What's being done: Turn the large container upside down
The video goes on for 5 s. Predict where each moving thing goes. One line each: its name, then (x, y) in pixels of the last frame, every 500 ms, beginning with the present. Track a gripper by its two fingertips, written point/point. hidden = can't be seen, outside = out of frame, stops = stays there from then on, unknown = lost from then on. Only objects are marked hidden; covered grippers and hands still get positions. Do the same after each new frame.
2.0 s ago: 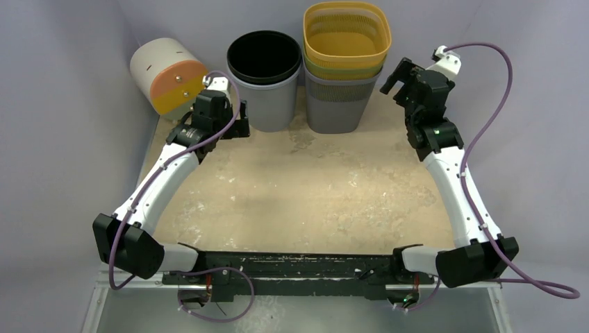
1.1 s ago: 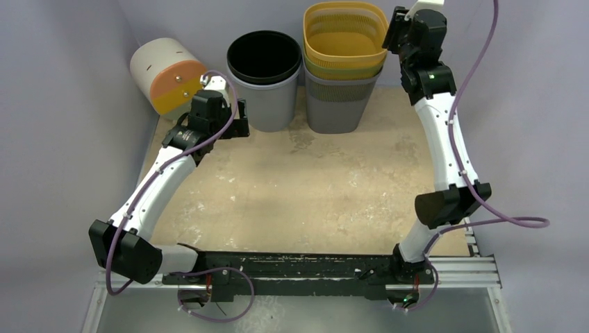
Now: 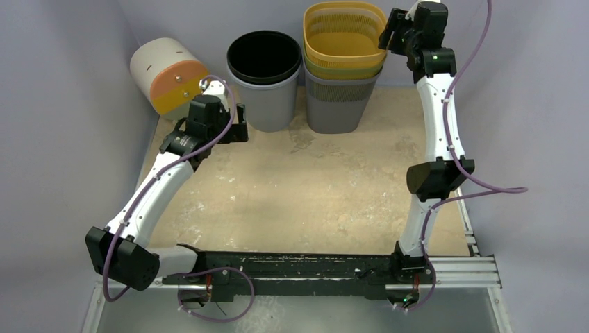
yellow slatted basket: (343, 58) (343, 58) (343, 58) (338, 66) (342, 62) (347, 37) (341, 41) (335, 103) (329, 136) (329, 161) (336, 171)
green slatted basket: (341, 71) (341, 71) (341, 71) (337, 78) (340, 81) (342, 83) (345, 83) hidden (345, 83) stops
grey slatted basket: (340, 84) (340, 84) (340, 84) (336, 92) (339, 96) (340, 98) (342, 98) hidden (342, 98) stops
robot's left gripper: (216, 130)/(246, 130) (216, 133)/(245, 133) (215, 135)/(245, 135) (215, 135)/(244, 135) (215, 136)/(244, 137) (215, 137)/(244, 137) (203, 131)/(235, 131) (153, 97)/(192, 87) (132, 95)/(173, 80) (155, 106)/(193, 95) (168, 113)/(204, 105)
robot's right gripper: (382, 37)/(401, 40) (382, 39)/(397, 41) (382, 40)/(389, 42) (385, 41)/(386, 41) (395, 36)/(396, 37) outside outside (423, 50)/(424, 50) (382, 100)/(382, 99) (375, 126)/(375, 126) (367, 128)/(385, 127)

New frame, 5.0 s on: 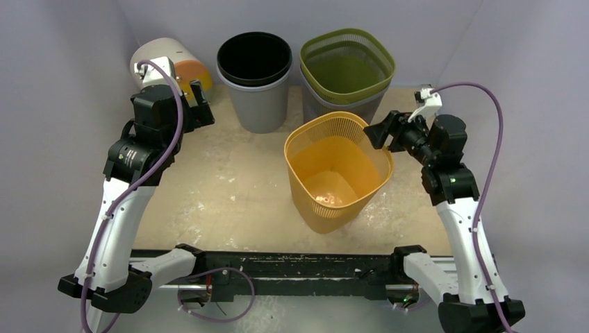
yellow slatted basket: (336, 171) (336, 171) (336, 171) (336, 168) (336, 165) (266, 177) (243, 178) (234, 176) (243, 164) (265, 146) (267, 149)
robot's left gripper: (168, 112)/(205, 104) (178, 109)/(213, 102) (186, 109)/(220, 103) (185, 114)/(219, 108) (182, 113)/(217, 107) (166, 101)/(203, 93) (165, 100)/(203, 93) (168, 101)/(204, 94) (169, 97)/(206, 91) (172, 98)/(208, 92) (179, 105)/(214, 100)
robot's right gripper: (367, 127)/(386, 126) (342, 117)/(365, 107) (282, 174)/(300, 158) (292, 184)/(308, 174) (299, 175)/(300, 174) (273, 171)/(274, 171) (279, 167)/(280, 167) (275, 165)/(275, 165) (267, 152)/(267, 152) (311, 146)/(311, 146) (313, 155)/(313, 155)

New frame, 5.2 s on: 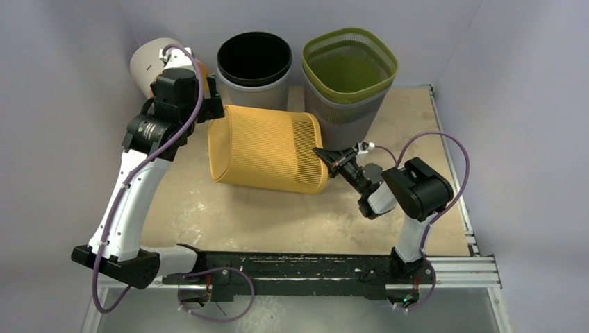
yellow slatted basket: (268, 150) (274, 146) (280, 141) (276, 143) (274, 156) (272, 173) (271, 188) (271, 188) (271, 188) (248, 183) (198, 178)
robot's left gripper: (181, 106)/(215, 102) (186, 104)/(220, 100) (189, 99)/(223, 95) (195, 98)/(227, 95) (198, 101)/(231, 99) (199, 101)/(231, 99) (202, 102)/(234, 100) (205, 99)/(237, 98) (207, 98)/(240, 97) (212, 97)/(244, 96) (216, 74)/(249, 73)
robot's right gripper: (313, 155)/(313, 156) (319, 149)/(319, 149) (330, 153)/(330, 154) (323, 152)/(322, 153) (309, 163)/(309, 165) (306, 173)/(306, 181) (312, 162)/(313, 168) (327, 138)/(346, 145) (335, 189)/(360, 196) (303, 215)/(330, 215) (242, 188)/(266, 181)

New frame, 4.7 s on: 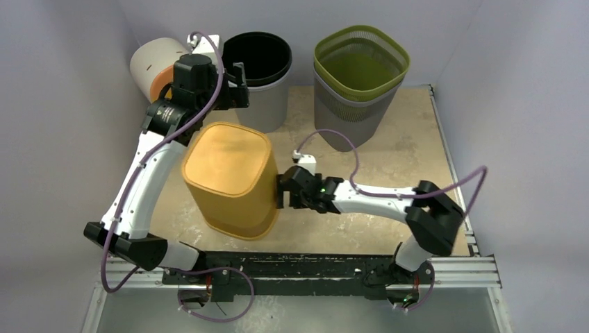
yellow slatted basket: (232, 180) (175, 177) (146, 177) stops
green slatted basket: (358, 79) (358, 79) (358, 79) (358, 79) (358, 79) (358, 79) (358, 79) (379, 81) (377, 79) (402, 67) (409, 36)
grey slatted basket: (355, 95) (355, 95) (355, 95) (355, 95) (355, 95) (355, 95) (355, 95) (372, 97) (364, 101) (372, 100) (369, 99)
robot's left gripper: (215, 92)/(248, 91) (220, 74)/(252, 75) (225, 86)/(256, 87) (220, 90)/(252, 90) (208, 105)/(241, 104) (202, 113)/(235, 112) (205, 120)/(237, 119) (206, 123)/(238, 122) stops
robot's right gripper: (279, 201)/(305, 199) (224, 184)/(247, 175) (197, 190)/(215, 178) (222, 191)/(242, 177) (282, 128)/(312, 119) (323, 72)/(355, 63) (327, 87)/(351, 76) (341, 82)/(342, 82) (350, 67)/(351, 67) (373, 58)/(375, 58) (410, 13)/(412, 12)

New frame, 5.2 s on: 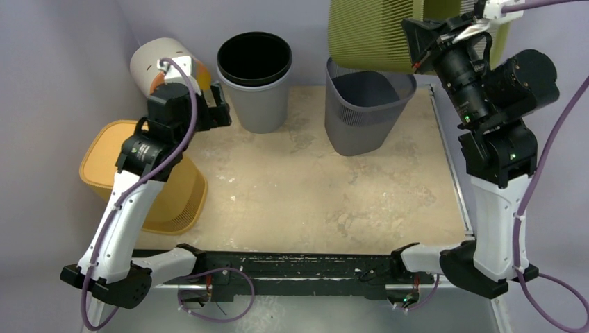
green slatted basket: (410, 18) (314, 69) (260, 167) (274, 173) (279, 178) (272, 179) (260, 176) (292, 163) (267, 159) (277, 158) (289, 142)
grey slatted basket: (366, 98) (366, 98) (366, 98) (366, 98) (366, 98) (366, 98) (367, 98) (380, 95) stops
robot's left gripper: (192, 109)/(227, 106) (152, 82)/(190, 69) (158, 88)/(194, 75) (180, 109)/(215, 100) (182, 116)/(216, 109) (183, 117)/(217, 110) (179, 113)/(215, 107) (181, 117)/(216, 111) (179, 112)/(215, 106) (180, 112)/(216, 107) (183, 121)/(218, 117)
robot's right gripper: (409, 16)/(410, 16) (351, 73)/(351, 72) (284, 159)/(284, 159) (305, 177)/(305, 176) (319, 184)/(319, 184) (311, 182)/(311, 182) (297, 171)/(297, 171) (336, 163)/(336, 163) (307, 148)/(307, 148) (316, 152)/(316, 152) (344, 157)/(344, 159)

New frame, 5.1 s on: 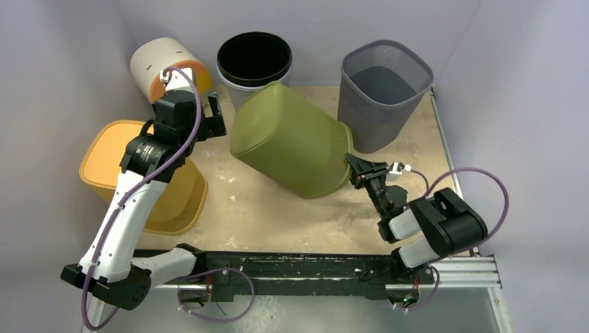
yellow slatted basket: (144, 178) (144, 178) (144, 178) (144, 178) (144, 178) (143, 178) (132, 182) stops
green slatted basket: (291, 140) (291, 152) (291, 152) (291, 152) (262, 147) (229, 141) (211, 138) (203, 136) (207, 135) stops
robot's left gripper: (184, 123)/(218, 119) (184, 125)/(219, 121) (191, 119)/(225, 116) (197, 113)/(231, 111) (199, 114)/(233, 112) (201, 113)/(235, 112) (208, 119)/(240, 119) (210, 119)/(242, 119) (210, 118)/(242, 117) (211, 121)/(242, 120) (209, 125)/(240, 123)
robot's right gripper: (345, 157)/(343, 161) (340, 173)/(341, 183) (338, 163)/(340, 171) (343, 139)/(357, 147) (322, 167)/(340, 172) (270, 146)/(288, 149) (245, 131)/(262, 134) (248, 131)/(267, 133) (277, 125)/(304, 123) (334, 81)/(366, 76) (345, 85)/(372, 77)

